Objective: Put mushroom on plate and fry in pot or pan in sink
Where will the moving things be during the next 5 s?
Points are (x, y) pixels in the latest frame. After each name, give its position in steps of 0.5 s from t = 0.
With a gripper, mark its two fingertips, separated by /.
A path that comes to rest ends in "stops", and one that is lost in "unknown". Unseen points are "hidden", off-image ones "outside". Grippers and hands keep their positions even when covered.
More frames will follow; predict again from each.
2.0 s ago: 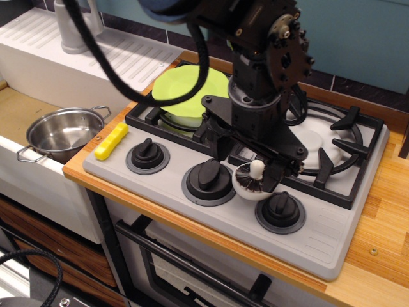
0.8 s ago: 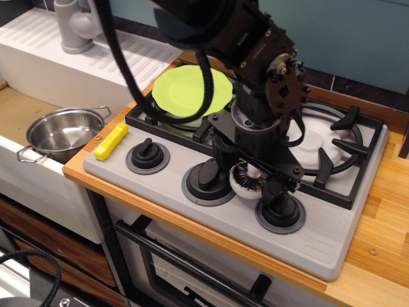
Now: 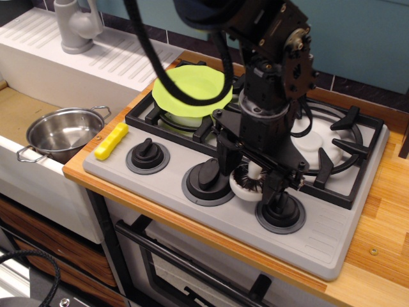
white toy mushroom: (251, 182) (239, 169) (218, 138) (202, 112) (192, 91) (192, 86) (192, 84) (192, 91) (194, 95) (196, 98) (196, 98)
black robot gripper: (226, 175)/(267, 203) (216, 160)/(255, 190) (200, 126)/(232, 157) (186, 102)/(212, 130) (179, 83)/(200, 108) (179, 77)/(199, 101) (179, 75)/(198, 99) (172, 77)/(193, 106) (167, 79)/(189, 109) (164, 81)/(187, 112) (168, 80)/(190, 112)

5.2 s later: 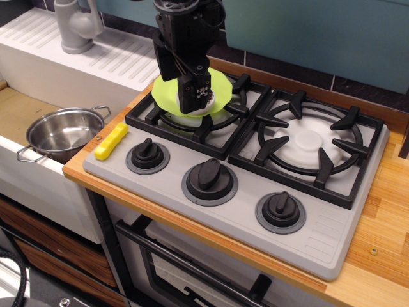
yellow toy fry: (111, 141) (111, 141) (111, 141) (111, 141) (111, 141) (111, 141) (111, 141) (110, 139) (105, 125) (96, 112) (68, 99)
black robot gripper: (169, 80)/(191, 113) (129, 91)/(154, 122) (97, 121)/(124, 146) (99, 134)/(122, 155) (102, 136)/(121, 153) (105, 137)/(125, 155) (111, 141)/(128, 157) (113, 140)/(127, 151) (103, 127)/(116, 137) (89, 114)/(101, 123) (58, 99)/(70, 107)

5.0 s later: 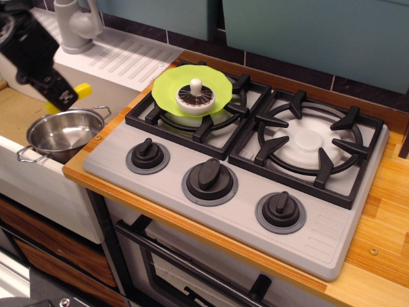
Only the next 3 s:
yellow toy fry: (68, 99) (60, 112) (58, 111) (58, 130) (58, 134) stops
black robot gripper: (58, 99)/(70, 107) (50, 113)/(61, 122) (47, 113)/(58, 122) (49, 113)/(68, 128) (46, 96)/(73, 116) (40, 75)/(73, 99) (37, 62)/(74, 87)

